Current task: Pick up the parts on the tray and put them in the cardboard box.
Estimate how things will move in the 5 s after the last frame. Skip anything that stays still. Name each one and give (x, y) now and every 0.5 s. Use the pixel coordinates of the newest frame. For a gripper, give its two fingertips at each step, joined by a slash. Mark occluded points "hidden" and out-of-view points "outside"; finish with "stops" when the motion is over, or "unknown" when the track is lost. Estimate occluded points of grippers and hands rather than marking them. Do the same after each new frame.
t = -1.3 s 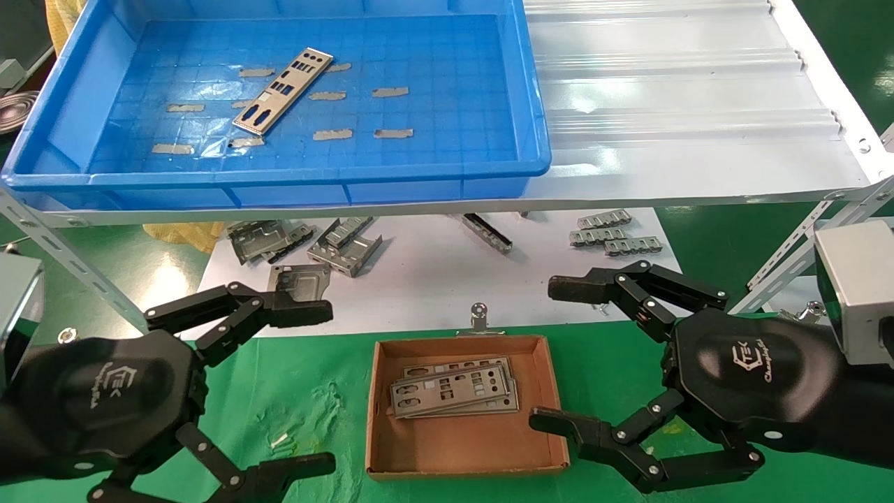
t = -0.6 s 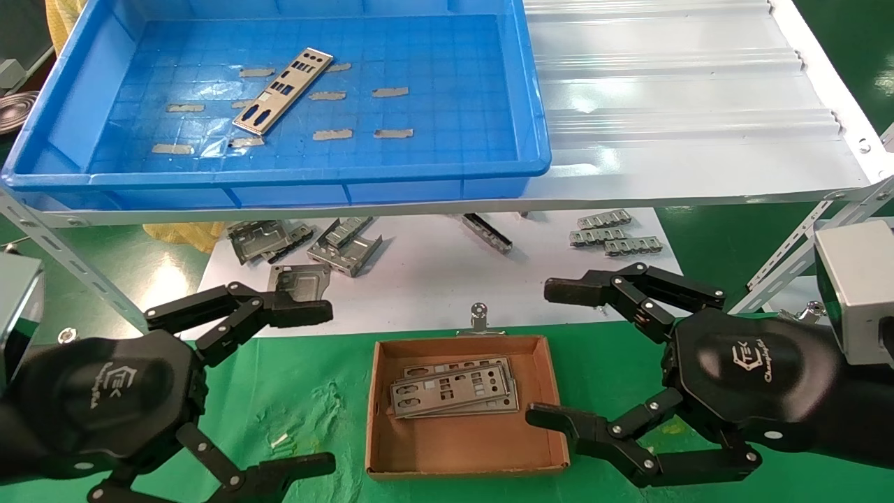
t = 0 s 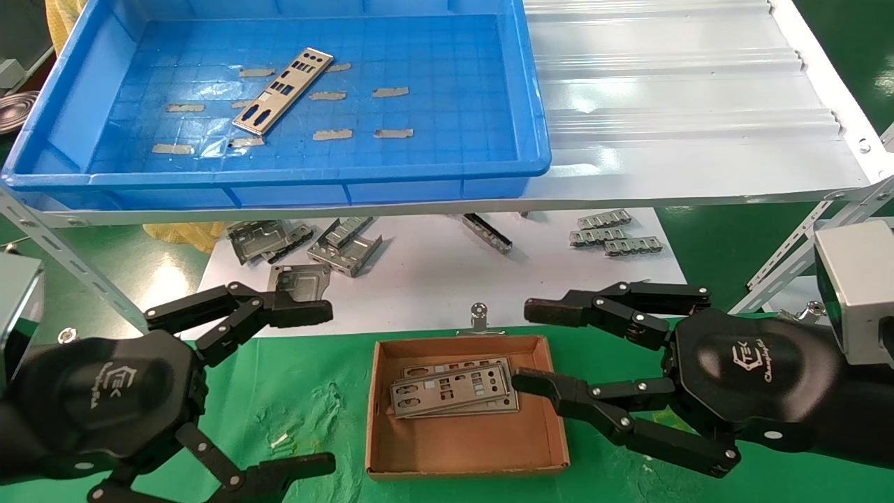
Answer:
perforated metal plate: (284, 91) (284, 91) (284, 91) (284, 91) (284, 91) (284, 91) (282, 90) (281, 76) (294, 56) (316, 65) (333, 171)
robot's left gripper: (323, 449)/(323, 327) (334, 370)/(324, 263) (363, 106)/(327, 48) (344, 75)/(301, 35) (330, 80)/(284, 48) (327, 85)/(282, 55) (322, 78)/(286, 55) (324, 60)/(305, 48) (344, 20)/(329, 7) (372, 37)/(361, 17) (389, 143)/(383, 118)
robot's right gripper: (523, 385)/(530, 305) (517, 355)/(520, 328) (517, 345)/(517, 338) (517, 345)/(517, 338) (517, 345)/(517, 338) (517, 345)/(517, 338) (517, 361)/(521, 324) (525, 391)/(533, 301) (536, 413)/(546, 288) stops

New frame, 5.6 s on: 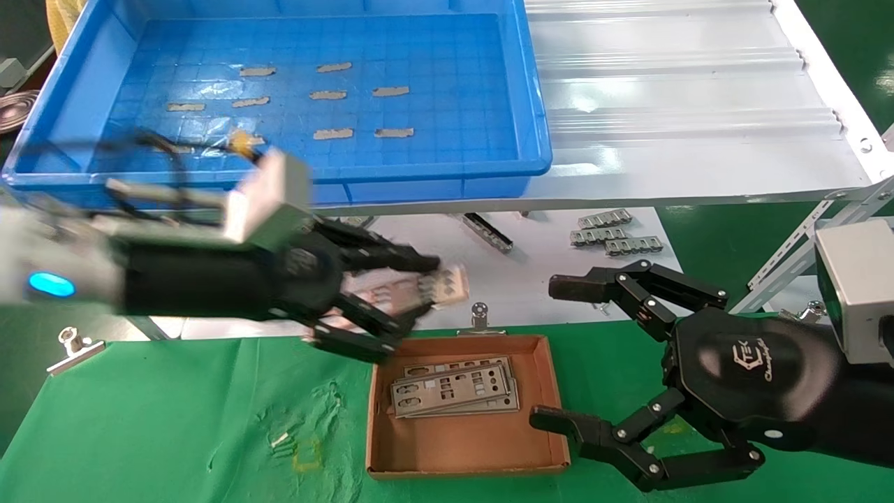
perforated metal plate: (386, 303) (460, 376) (455, 379) stops
robot's left gripper: (444, 291)/(439, 268) (497, 371)/(492, 350) (495, 382)/(492, 363) (488, 379)/(483, 356) (489, 392)/(479, 348) (469, 429)/(455, 363) (456, 431)/(442, 359) (428, 418)/(415, 340) (394, 413)/(384, 326) (357, 423)/(351, 321) (323, 449)/(323, 328)

